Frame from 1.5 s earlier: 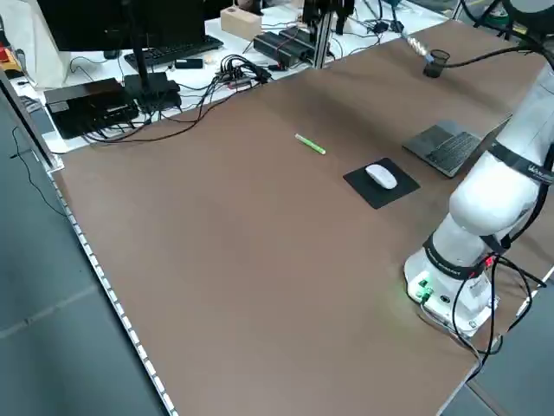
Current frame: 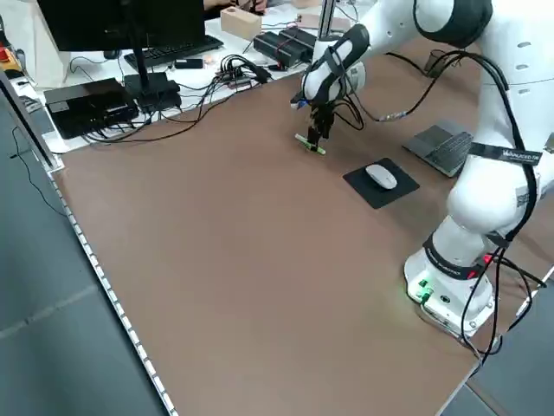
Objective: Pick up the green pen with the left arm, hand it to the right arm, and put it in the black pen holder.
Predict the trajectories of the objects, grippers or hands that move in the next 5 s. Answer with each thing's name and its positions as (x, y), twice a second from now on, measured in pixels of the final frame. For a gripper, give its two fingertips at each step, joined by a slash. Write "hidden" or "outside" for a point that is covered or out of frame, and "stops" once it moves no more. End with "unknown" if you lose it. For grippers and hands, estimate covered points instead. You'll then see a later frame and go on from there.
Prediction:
green pen: (310, 144) (310, 144) (310, 144) (314, 112) (318, 80) (329, 55) (349, 41) (370, 27) (385, 17) (390, 15) (395, 15)
left gripper: (313, 152)/(325, 139) (315, 153)/(325, 143) (319, 157)/(324, 152) (322, 125)/(327, 120) (325, 92)/(330, 88) (333, 67)/(338, 64) (349, 53)/(355, 52) (366, 40)/(371, 39) (378, 30)/(383, 30) (384, 28)/(389, 28) (389, 28)/(394, 28)

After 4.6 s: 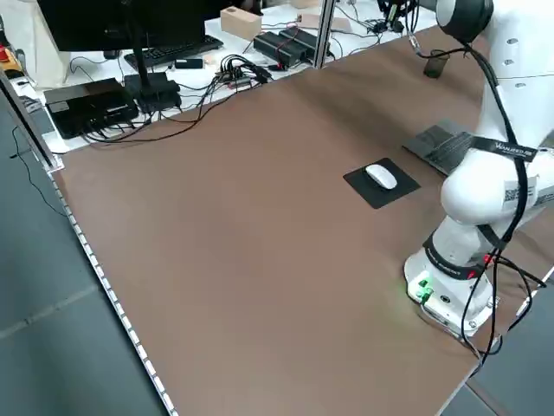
green pen: (391, 15) (396, 15) (400, 15) (403, 15) stops
left gripper: (385, 28)/(390, 28) (390, 28)/(395, 28) (394, 28)/(399, 28) (397, 29)/(402, 29) (398, 29)/(403, 29) (400, 29)/(405, 29) (400, 26)/(406, 26) stops

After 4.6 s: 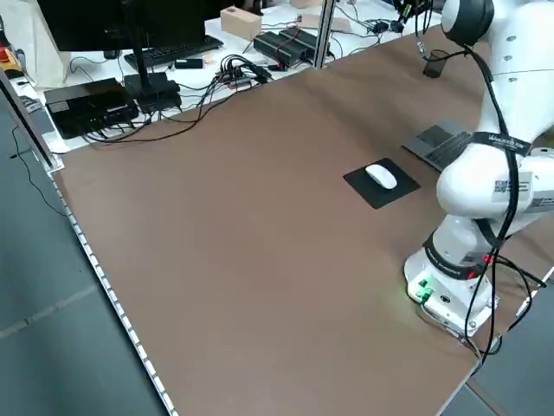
green pen: (406, 14) (406, 14) (406, 13) (407, 9) (411, 6) (431, 5) (441, 9) (441, 21) (439, 36) (438, 49) (436, 59)
left gripper: (400, 24)/(405, 24) (400, 24)/(405, 24) (398, 23)/(405, 23) (388, 14)/(407, 17) (375, 7)/(402, 11) (348, 5)/(377, 8) outside outside (299, 21)/(330, 9) (301, 19)/(331, 9) (303, 15)/(333, 9)
right gripper: (407, 4)/(413, 7) (407, 4)/(412, 7) (407, 4)/(412, 7) outside outside outside (438, 2)/(443, 3) (437, 10)/(442, 12) (435, 24)/(440, 25) (433, 32)/(439, 31) (432, 36)/(439, 33)

